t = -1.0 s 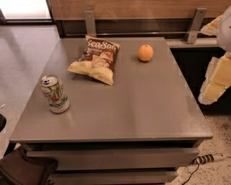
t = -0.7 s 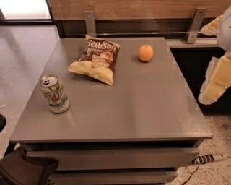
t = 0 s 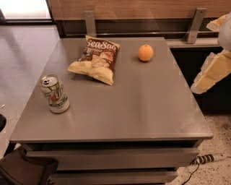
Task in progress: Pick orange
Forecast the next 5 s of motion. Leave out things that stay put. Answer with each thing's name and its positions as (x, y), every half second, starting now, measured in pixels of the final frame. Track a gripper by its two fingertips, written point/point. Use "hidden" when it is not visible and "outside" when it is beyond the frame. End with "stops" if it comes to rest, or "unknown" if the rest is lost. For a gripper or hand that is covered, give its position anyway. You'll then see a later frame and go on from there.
robot gripper: (195, 90)/(207, 26) (183, 81)/(208, 32) (173, 66)/(207, 30) (169, 53)/(206, 23) (167, 49)/(206, 21) (160, 49)/(194, 25) (153, 52)/(182, 31) (144, 56)/(171, 37) (136, 61)/(159, 43) (135, 59)/(151, 46) (136, 56)/(143, 48)

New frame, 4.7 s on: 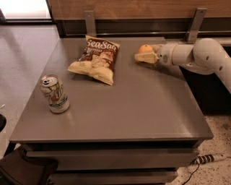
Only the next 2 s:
orange: (146, 53) (145, 53) (145, 49) (145, 44) (146, 38)
robot gripper: (136, 57)/(145, 47) (136, 55)/(141, 48) (136, 52)/(141, 45) (137, 47)/(141, 40) (137, 42)/(142, 35)

